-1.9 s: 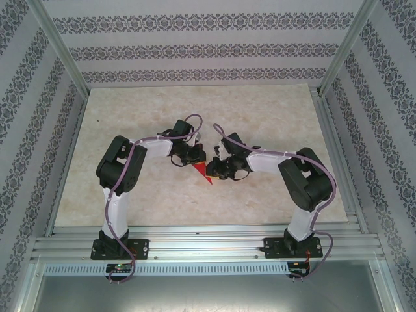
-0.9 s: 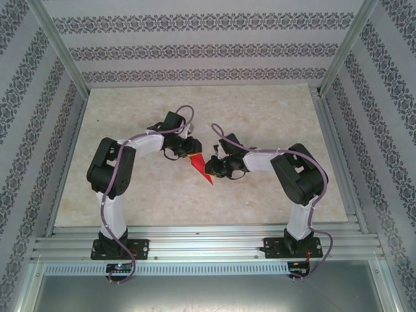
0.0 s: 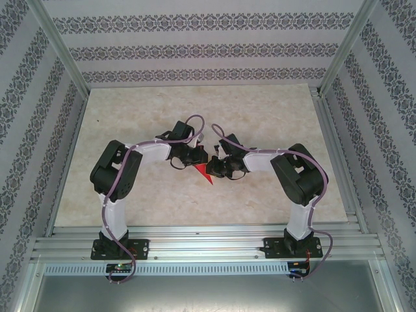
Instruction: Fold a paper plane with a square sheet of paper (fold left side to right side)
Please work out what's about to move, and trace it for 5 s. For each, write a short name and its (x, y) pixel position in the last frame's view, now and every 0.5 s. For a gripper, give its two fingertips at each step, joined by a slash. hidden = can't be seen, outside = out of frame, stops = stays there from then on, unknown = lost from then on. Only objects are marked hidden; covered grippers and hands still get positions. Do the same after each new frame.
robot's left gripper: (207, 162)/(208, 162) (206, 163)/(207, 163) (202, 153)/(202, 153) (192, 140)/(194, 140) (195, 134)/(197, 134) (202, 156)/(203, 156) stops
robot's right gripper: (206, 173)/(208, 174) (206, 174)/(207, 175) (206, 174)/(207, 175) (206, 174)/(207, 175) (206, 174)/(207, 175) (205, 174)/(207, 174) (202, 170)/(204, 170) (202, 170)/(204, 171) (208, 179)/(210, 179) (212, 186)/(213, 186) (207, 169)/(209, 169)

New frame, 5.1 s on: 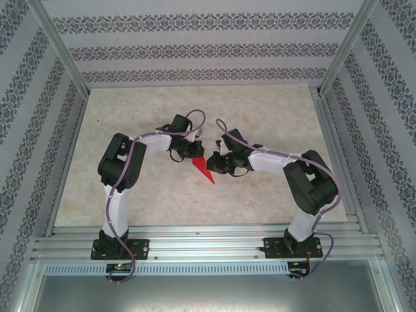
robot's left gripper: (202, 156)/(202, 156) (202, 156)/(202, 156) (198, 153)/(204, 152) (163, 128)/(172, 124) (145, 156)/(153, 149) stops
robot's right gripper: (206, 169)/(208, 170) (210, 178)/(212, 179) (221, 185)/(225, 186) (200, 166)/(208, 162) (185, 170)/(191, 166) (196, 165)/(203, 161) (194, 165)/(200, 161) (196, 164)/(200, 160) (192, 168)/(195, 164) (192, 165)/(195, 162) (195, 166)/(198, 163)

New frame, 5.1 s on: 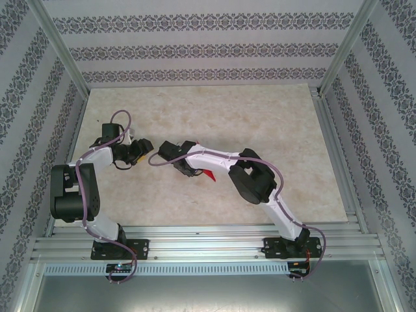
red paper plane: (200, 159) (200, 159) (200, 159) (200, 159) (206, 157) (216, 155) (226, 156) stops
robot's right gripper: (196, 165)/(199, 162) (200, 163)/(204, 160) (196, 168)/(200, 165) (197, 168)/(201, 165) (199, 167)/(203, 164) (207, 163)/(207, 163) (231, 161)/(231, 161) (224, 160)/(230, 160) (222, 162)/(231, 161) stops

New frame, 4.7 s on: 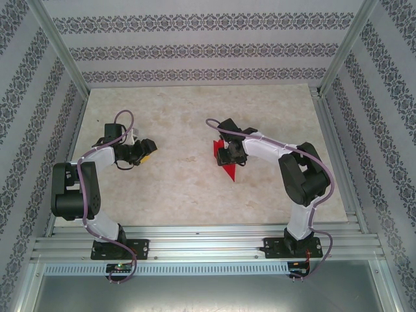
red paper plane: (225, 157) (226, 157) (226, 157) (227, 134) (226, 118) (226, 118) (231, 122) stops
robot's left gripper: (150, 157)/(157, 149) (150, 157)/(157, 149) (150, 157)/(157, 149) (145, 152)/(154, 146) (129, 148)/(146, 143) (120, 151)/(141, 149) (121, 152)/(142, 150) (121, 152)/(143, 150) (122, 153)/(143, 150) (121, 150)/(141, 145) (108, 153)/(128, 142)
robot's right gripper: (221, 162)/(231, 161) (220, 161)/(230, 160) (226, 163)/(230, 162) (230, 156)/(230, 156) (227, 122)/(227, 122) (228, 125)/(229, 125) (232, 129)/(234, 129) (231, 130)/(235, 130) (231, 127)/(238, 126) (240, 124)/(251, 123) (275, 149)/(299, 153)

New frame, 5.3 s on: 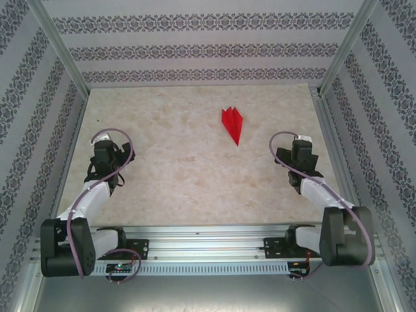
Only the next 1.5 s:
robot's left gripper: (105, 156)/(126, 147) (108, 151)/(131, 146) (123, 145)/(145, 145) (124, 142)/(146, 143)
robot's right gripper: (283, 151)/(306, 156) (277, 138)/(299, 141) (278, 134)/(300, 137) (276, 134)/(298, 137)

